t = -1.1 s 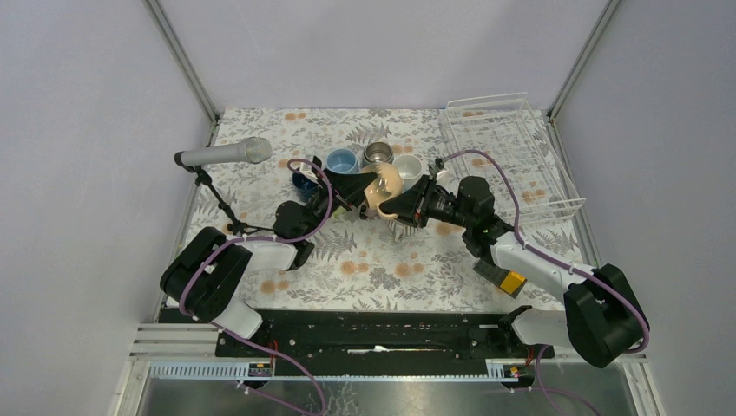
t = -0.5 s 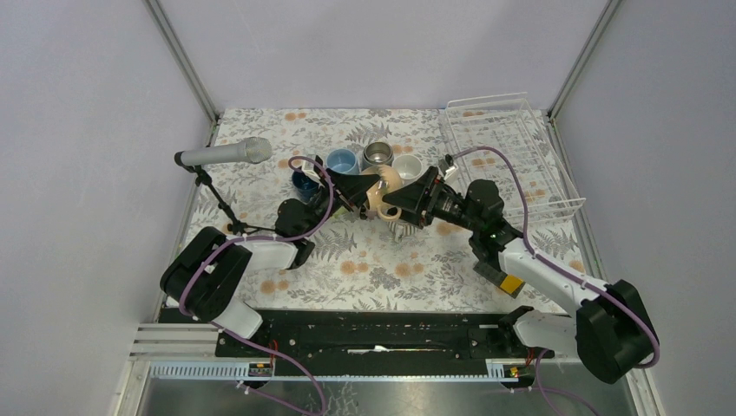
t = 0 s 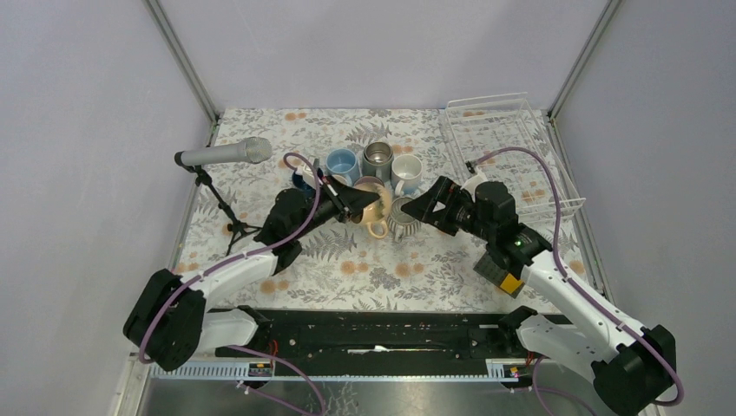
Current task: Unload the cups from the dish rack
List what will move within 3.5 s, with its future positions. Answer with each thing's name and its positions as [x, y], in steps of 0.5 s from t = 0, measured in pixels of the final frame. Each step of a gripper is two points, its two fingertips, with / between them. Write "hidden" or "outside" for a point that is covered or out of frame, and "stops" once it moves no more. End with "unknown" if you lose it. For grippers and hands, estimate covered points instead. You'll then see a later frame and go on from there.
beige mug: [374, 208] [359, 237] [358, 241] [362, 241] [366, 240] stops
robot's left gripper: [378, 195]/[378, 194] [375, 235]/[377, 235] [375, 243]/[376, 243] [380, 244]/[381, 244] [384, 240]/[385, 241] [384, 237]/[390, 237] [382, 226]/[397, 228] [372, 206]/[401, 213]
robot's right gripper: [402, 207]/[422, 216] [409, 199]/[435, 206] [414, 201]/[442, 207] [414, 202]/[443, 208] [415, 202]/[443, 208] [415, 204]/[444, 210] [415, 201]/[444, 206] [419, 194]/[448, 199]

